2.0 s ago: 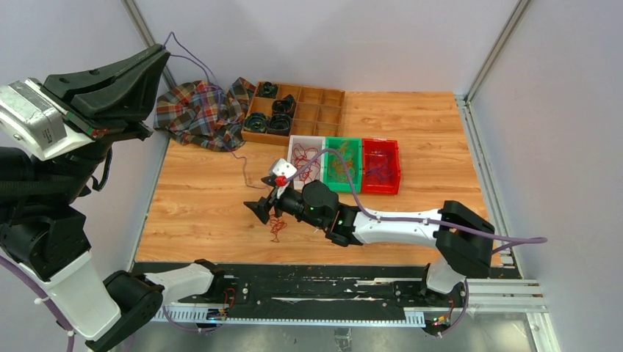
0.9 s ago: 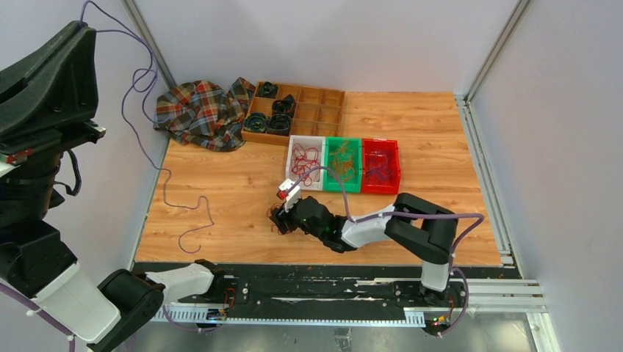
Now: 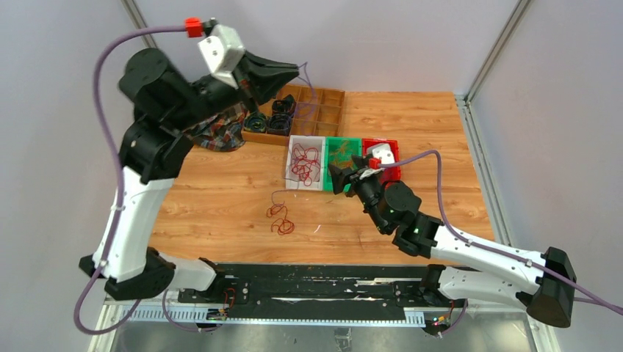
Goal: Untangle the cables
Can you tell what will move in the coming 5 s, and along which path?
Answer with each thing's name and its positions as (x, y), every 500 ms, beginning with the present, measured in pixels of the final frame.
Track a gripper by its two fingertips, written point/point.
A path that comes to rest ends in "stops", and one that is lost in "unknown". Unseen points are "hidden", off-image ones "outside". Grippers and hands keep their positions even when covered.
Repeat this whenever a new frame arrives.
purple cable: (301, 123) (342, 106) (377, 91) (386, 91) (385, 106) (395, 112) (399, 93) (402, 86) (389, 104) (376, 124) (380, 147)
robot's left gripper: (298, 69)/(298, 69) (351, 61)/(351, 61) (384, 52)/(384, 52) (389, 46)/(389, 46) (395, 75)/(395, 75) (403, 76)/(403, 76) (407, 53)/(407, 53) (408, 43)/(408, 43) (411, 58)/(411, 58) (392, 92)/(392, 92) (395, 121)/(395, 121)
robot's right gripper: (330, 163)/(351, 155) (382, 165)/(403, 167) (398, 171)/(418, 175) (403, 174)/(423, 178) (410, 178)/(429, 184) (411, 179)/(429, 184) (412, 179)/(430, 184) (411, 178)/(429, 184) stops

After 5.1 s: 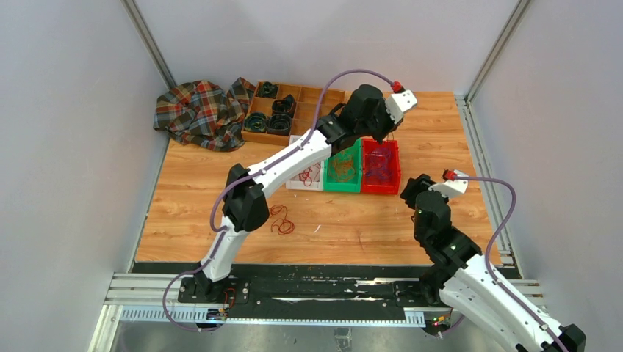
purple cable: (382, 153) (380, 166) (380, 169) (380, 169) (380, 169) (380, 169) (380, 169) (380, 169) hidden (380, 169) (380, 169)
robot's left gripper: (397, 128)/(397, 128) (388, 146)/(388, 146) (384, 157)/(385, 159) (380, 145)/(388, 163) (363, 102)/(378, 126) (252, 119)/(274, 135) (221, 149)/(244, 164) (217, 147)/(241, 165) (200, 148)/(227, 160) (193, 149)/(222, 161) (195, 152)/(223, 164)
robot's right gripper: (412, 178)/(427, 186) (425, 169)/(439, 178) (424, 169)/(438, 177) (424, 163)/(439, 171) (388, 173)/(407, 179) (381, 168)/(383, 168) (379, 157)/(380, 157) (377, 153)/(390, 153) (356, 146)/(380, 144) (283, 228)/(296, 210) (285, 223)/(286, 222)

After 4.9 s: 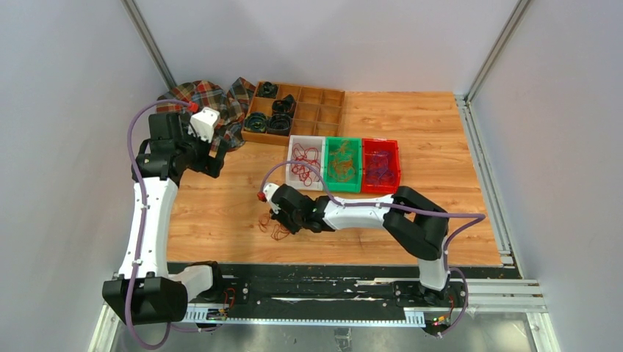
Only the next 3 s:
red cable: (274, 226) (277, 167) (302, 169) stops
robot's left gripper: (195, 152)/(223, 164) (197, 152)/(224, 164) (197, 151)/(224, 164) (208, 156)/(234, 167) (222, 169)/(246, 174) (218, 174)/(243, 177) (216, 166)/(243, 168)
robot's right gripper: (285, 224)/(285, 223) (290, 168)/(291, 168) (311, 157)/(312, 156) (311, 158)/(331, 148) (424, 178)/(449, 187) (442, 186)/(464, 199) (417, 182)/(442, 185)

